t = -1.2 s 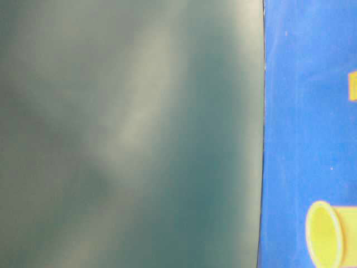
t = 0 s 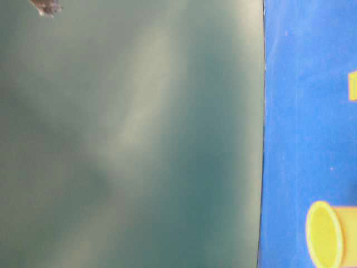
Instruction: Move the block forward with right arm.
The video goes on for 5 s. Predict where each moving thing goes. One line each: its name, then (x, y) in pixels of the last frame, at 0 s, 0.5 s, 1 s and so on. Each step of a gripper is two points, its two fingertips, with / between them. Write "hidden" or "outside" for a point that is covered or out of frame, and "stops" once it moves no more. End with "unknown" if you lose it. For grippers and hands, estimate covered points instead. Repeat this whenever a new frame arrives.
orange block: (355, 86) (355, 86) (355, 86) (355, 86) (355, 86) (355, 86) (355, 85) (325, 71) (262, 51) (192, 33) hidden
black robot gripper: (60, 9)/(51, 14) (145, 18)/(138, 23) (230, 65)/(225, 70) (313, 80)/(308, 88) (356, 83)/(355, 93) (356, 88)/(356, 95) (356, 83)/(356, 88) (338, 66)/(337, 64) (283, 46)/(280, 39) (210, 26)/(208, 20) outside

